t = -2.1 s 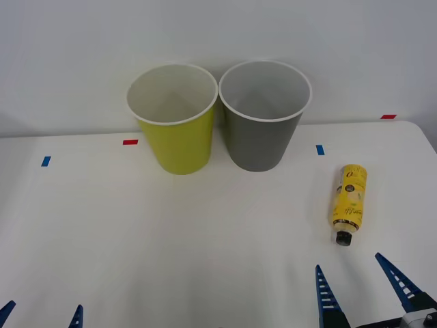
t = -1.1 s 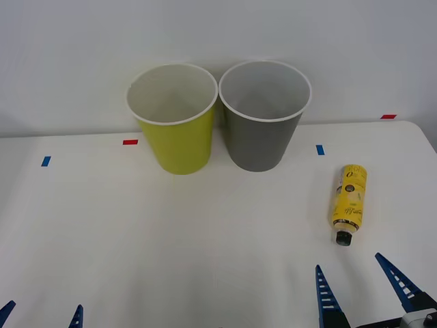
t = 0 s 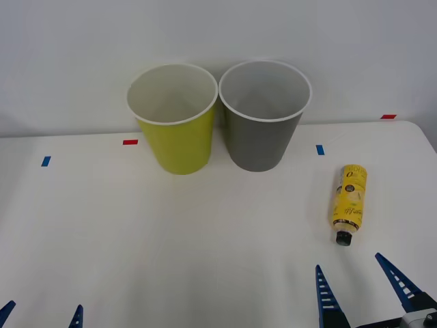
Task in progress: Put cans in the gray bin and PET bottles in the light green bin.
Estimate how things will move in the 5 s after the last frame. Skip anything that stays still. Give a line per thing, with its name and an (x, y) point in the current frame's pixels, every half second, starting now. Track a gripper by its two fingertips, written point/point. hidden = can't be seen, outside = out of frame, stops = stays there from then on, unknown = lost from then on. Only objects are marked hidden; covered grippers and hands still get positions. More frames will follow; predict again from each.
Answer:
robot's right gripper: (321, 269)/(376, 258) (318, 272)/(372, 263) (327, 256)/(379, 254) (336, 234)/(383, 237) (341, 209)/(385, 221) (351, 187)/(397, 204) (351, 176)/(394, 195) (344, 179)/(388, 193) (339, 180)/(381, 193) (336, 178)/(377, 191) (340, 182)/(381, 195)

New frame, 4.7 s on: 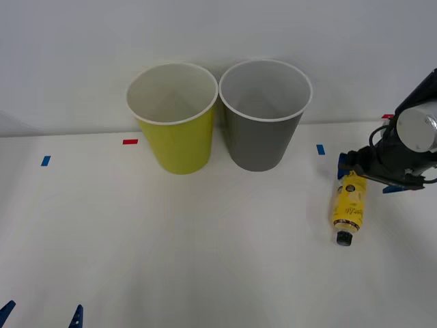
yellow-labeled PET bottle: (350, 202) (352, 203) (354, 204) (355, 204) (356, 204) (355, 200) (370, 185) (384, 183) (382, 157) (360, 120) (313, 95)
robot's right gripper: (341, 177)/(382, 189) (337, 184)/(378, 198) (340, 186)/(380, 200) (335, 187)/(373, 203) (348, 192)/(359, 197) (348, 188)/(356, 191) (359, 164)/(368, 166) (371, 160)/(381, 160) (368, 130)/(379, 130) (342, 86)/(354, 84) (291, 64)/(303, 61)

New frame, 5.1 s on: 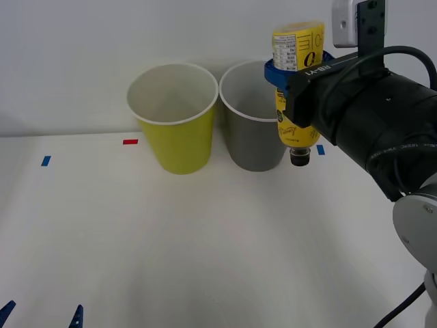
yellow-labeled PET bottle: (299, 90) (247, 56) (195, 32) (170, 24) (168, 27) (162, 26) (159, 24) (158, 37) (168, 104) (175, 126) (182, 131)
robot's right gripper: (277, 60)/(290, 56) (222, 27)/(234, 22) outside outside outside outside outside outside (102, 1)/outside (107, 8)/outside (120, 12)/outside

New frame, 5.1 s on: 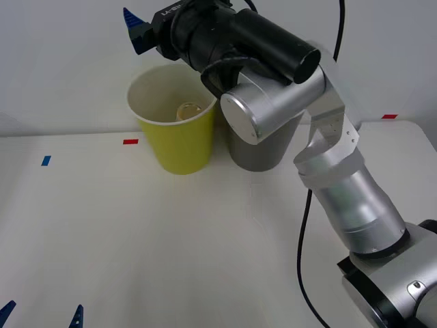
robot's right gripper: (124, 9)/outside (194, 14)/outside (255, 42)/(312, 24) (310, 88)/(365, 72) (355, 121)/(411, 107) (378, 164)/(433, 160) (376, 182)/(431, 180) (380, 234)/outside (372, 274)/(431, 273) (369, 281)/(428, 281) (369, 281)/(428, 281)

